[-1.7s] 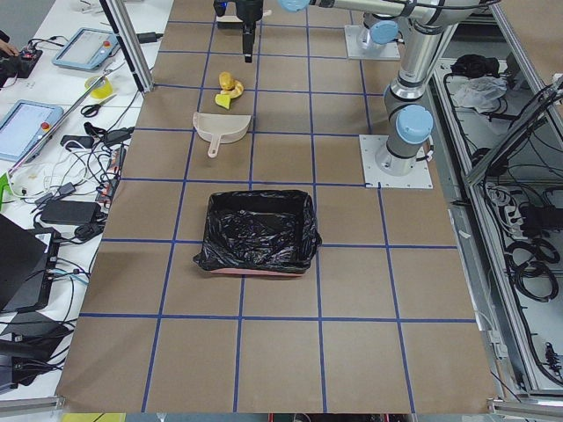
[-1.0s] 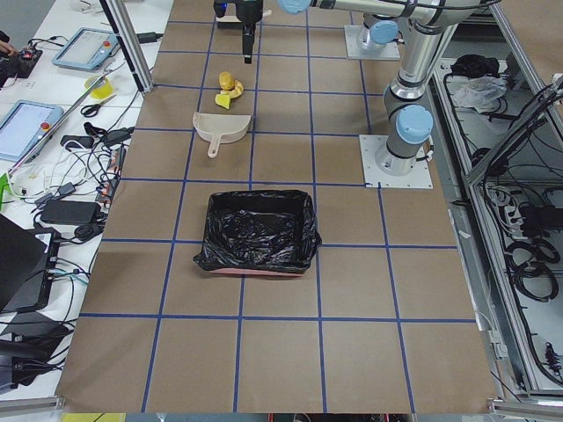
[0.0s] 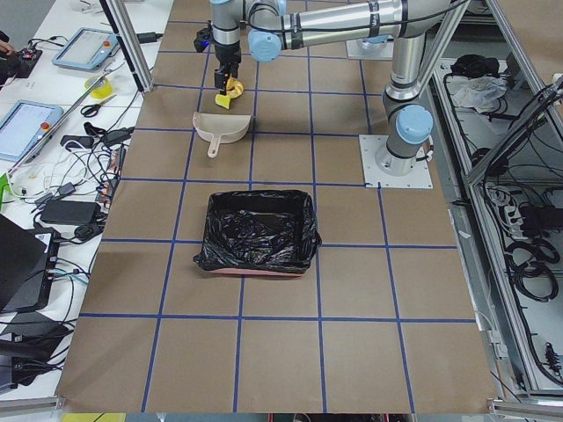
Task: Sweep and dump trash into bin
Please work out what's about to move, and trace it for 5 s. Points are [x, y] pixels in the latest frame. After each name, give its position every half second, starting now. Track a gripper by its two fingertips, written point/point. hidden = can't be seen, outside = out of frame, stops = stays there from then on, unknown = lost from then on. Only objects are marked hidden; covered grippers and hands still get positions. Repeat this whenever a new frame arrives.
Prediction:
hand brush with black bristles: hidden hidden [239, 19] [239, 19] [239, 19] [239, 19] [239, 19] [237, 19] [233, 19] [228, 19] [225, 25]
robot's left gripper: [224, 95]/[234, 79] [212, 116]/[223, 101] [205, 129]/[224, 117] [200, 129]/[224, 127] [206, 136]/[229, 138] [204, 141]/[227, 142] [205, 145]/[228, 146] [206, 147]/[226, 147] [212, 148]/[220, 148] stops
robot's right gripper: outside outside [264, 8]/outside [261, 16]/[260, 6] [262, 20]/[260, 11] [262, 23]/[261, 14] [263, 24]/[261, 17] [263, 23]/[262, 18] [262, 22]/[262, 19] [254, 17]/[254, 14] [249, 28]/[249, 25]

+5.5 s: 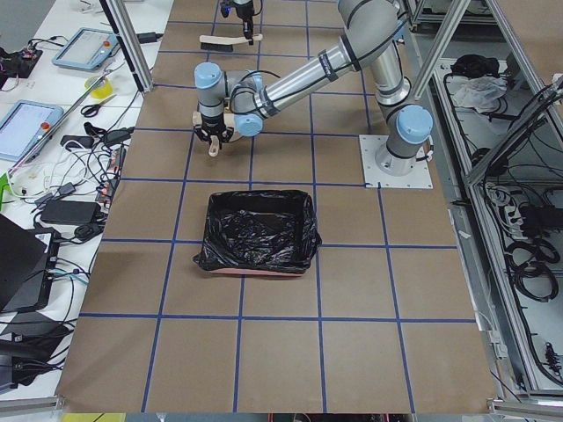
beige dustpan: [221, 128] [221, 128] [222, 128] [222, 128] [222, 127] [222, 127] [222, 126] [222, 126] [220, 122] [217, 115] [213, 109]
hand brush with black bristles: [226, 42] [232, 53] [237, 65] [237, 73] [236, 80] [234, 88] [233, 92] [233, 88] [233, 71] [232, 44] [231, 17]
round orange-yellow bun: hidden hidden hidden hidden hidden hidden hidden [203, 115] [201, 113] [198, 110] [195, 107]
robot's left gripper: [212, 147]/[220, 148] [213, 148]/[221, 148] [213, 147]/[221, 148] [213, 147]/[221, 147] [213, 147]/[221, 147] [213, 146]/[221, 147] [213, 146]/[221, 147] [213, 146]/[221, 147] [212, 145]/[221, 145] [212, 140]/[220, 140] [216, 138]/[225, 137]
robot's right gripper: [252, 46]/[252, 43] [258, 61]/[258, 58] [262, 71]/[263, 67] [267, 82]/[268, 78] [264, 96]/[266, 92] [260, 110]/[262, 106] [262, 114]/[264, 111] [263, 112]/[264, 109] [262, 91]/[264, 87] [256, 42]/[257, 38] [256, 18]/[257, 14]

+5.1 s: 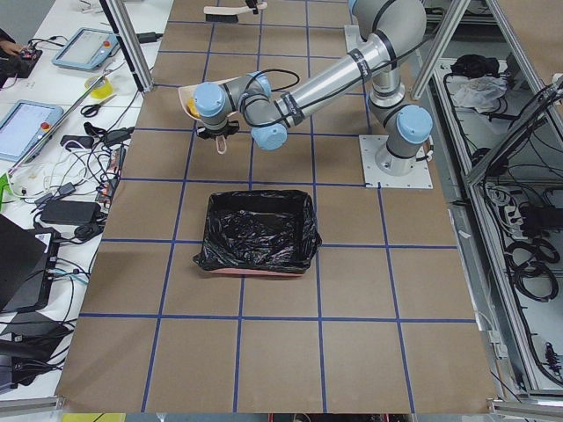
beige dustpan: [213, 107] [226, 135] [240, 162] [249, 200] [251, 232] [247, 238] [235, 227] [206, 191] [189, 166] [196, 156] [201, 136]
hand brush with black bristles: [230, 12] [233, 11] [236, 9] [238, 12] [239, 15] [239, 16] [239, 17] [241, 18] stops
yellow sponge piece: hidden hidden [257, 177] [256, 202] [247, 232] [241, 238] [256, 254] stops
round orange-yellow bun: [194, 106] [205, 135] [215, 164] [222, 197] [224, 221] [230, 224] [240, 224] stops
croissant: hidden hidden [267, 167] [268, 192] [265, 221] [263, 225] [274, 228] stops
robot's left gripper: [217, 138]/[225, 136] [226, 154]/[236, 151] [242, 191]/[253, 189] [249, 235]/[262, 233] [231, 262]/[246, 262] [211, 249]/[225, 250] [201, 233]/[215, 234] [168, 186]/[178, 190] [155, 159]/[164, 164] [168, 156]/[176, 161] [185, 151]/[194, 154]
robot's right gripper: [257, 16]/[257, 12] [261, 3]/[261, 0] [262, 6]/[262, 3] [261, 14]/[261, 11] [262, 18]/[262, 15] [262, 18]/[262, 16] [262, 19]/[262, 16] [262, 19]/[262, 15] [261, 19]/[262, 12] [258, 2]/outside outside

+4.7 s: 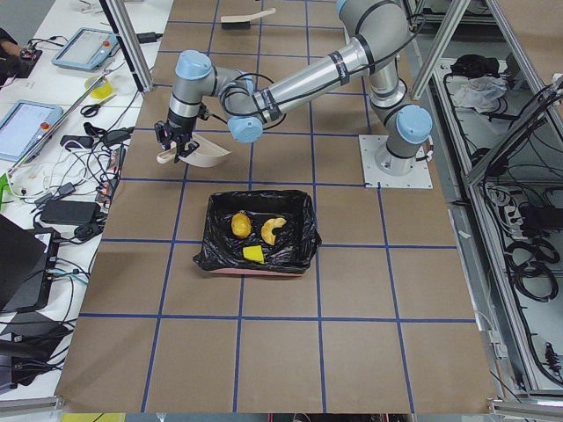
beige dustpan: [198, 152] [203, 127] [208, 126] [214, 128] [220, 130] stops
robot's left gripper: [173, 153]/[182, 158] [191, 148]/[200, 150] [201, 149]/[210, 150] [204, 150]/[213, 151] [208, 150]/[216, 151] [207, 148]/[216, 150] [199, 142]/[222, 144] [208, 128]/[233, 127] [232, 109]/[255, 102] [251, 96]/[266, 82] [260, 82]/[261, 64]

